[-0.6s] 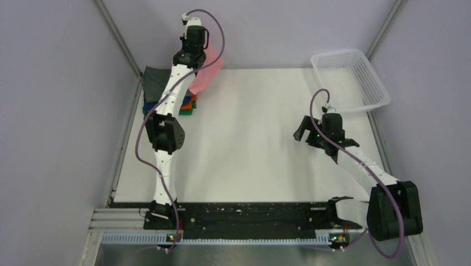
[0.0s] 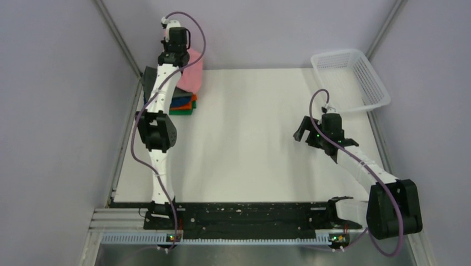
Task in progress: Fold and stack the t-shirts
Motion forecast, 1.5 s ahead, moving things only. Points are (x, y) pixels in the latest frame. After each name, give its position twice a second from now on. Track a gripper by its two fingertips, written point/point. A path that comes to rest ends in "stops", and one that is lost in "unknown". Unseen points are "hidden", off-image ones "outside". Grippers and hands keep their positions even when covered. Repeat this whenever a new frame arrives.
pink t-shirt: (188, 68) (176, 73) (169, 76) (169, 78)
robot's left gripper: (170, 56)/(170, 56) (159, 65)/(159, 65) (149, 73)/(149, 73) (138, 75)/(156, 72)

